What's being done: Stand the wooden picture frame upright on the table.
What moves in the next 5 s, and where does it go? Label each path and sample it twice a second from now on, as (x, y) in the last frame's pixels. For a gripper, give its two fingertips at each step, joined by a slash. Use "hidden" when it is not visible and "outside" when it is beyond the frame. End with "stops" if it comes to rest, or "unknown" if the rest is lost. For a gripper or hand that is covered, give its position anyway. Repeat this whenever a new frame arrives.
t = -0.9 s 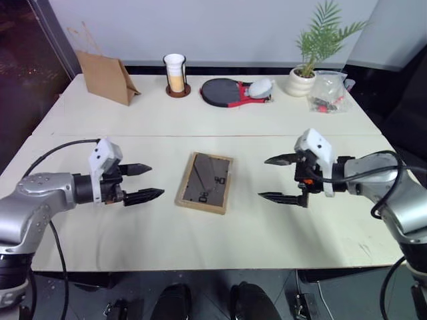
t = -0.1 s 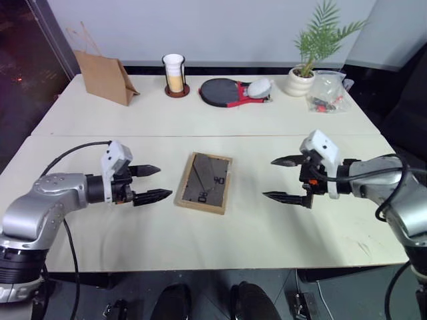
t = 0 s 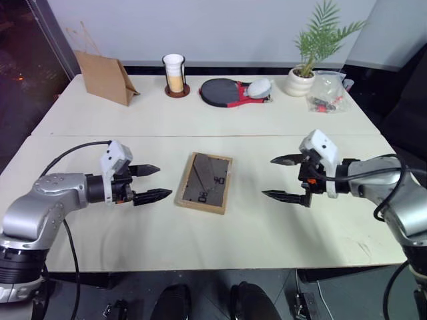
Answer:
wooden picture frame: (205, 183) (205, 183) (205, 183) (204, 193) (202, 196) (200, 197) (200, 197) (194, 196) (199, 191) (201, 180) (202, 181)
left gripper: (173, 191)/(161, 169) (165, 177)/(162, 173) (183, 183)/(182, 181) (181, 200)/(179, 198) (176, 201)/(174, 199) (171, 199)/(169, 197) (173, 207)/(169, 207) (183, 211)/(177, 214) (186, 205)/(180, 209) (186, 196)/(180, 201) (187, 199)/(181, 204)
right gripper: (261, 192)/(270, 161) (252, 173)/(254, 169) (231, 178)/(232, 176) (225, 184)/(226, 182) (224, 191)/(225, 189) (224, 198)/(225, 196) (231, 200)/(233, 198) (219, 205)/(221, 203) (219, 207)/(220, 204) (226, 167)/(232, 152) (200, 175)/(208, 153)

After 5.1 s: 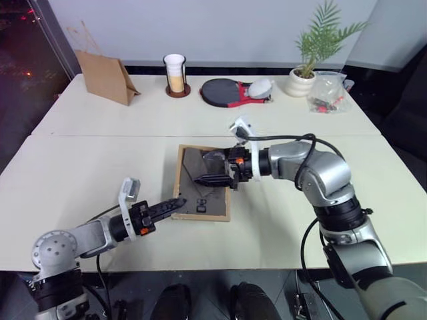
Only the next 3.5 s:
wooden picture frame: (202, 182) (204, 179) (205, 173) (203, 174) (200, 172) (199, 163) (198, 154) (197, 146)
left gripper: (187, 200)/(181, 205) (189, 197)/(183, 203) (190, 191)/(185, 196) (188, 192)/(183, 197) (181, 190)/(175, 194) (162, 178)/(153, 176) (142, 165)/(131, 158) (133, 159)/(120, 148)
right gripper: (193, 180)/(202, 156) (190, 185)/(203, 154) (210, 170)/(222, 139) (244, 146)/(254, 123) (221, 136)/(225, 163) (220, 138)/(224, 160) (219, 140)/(222, 158) (219, 162)/(223, 147)

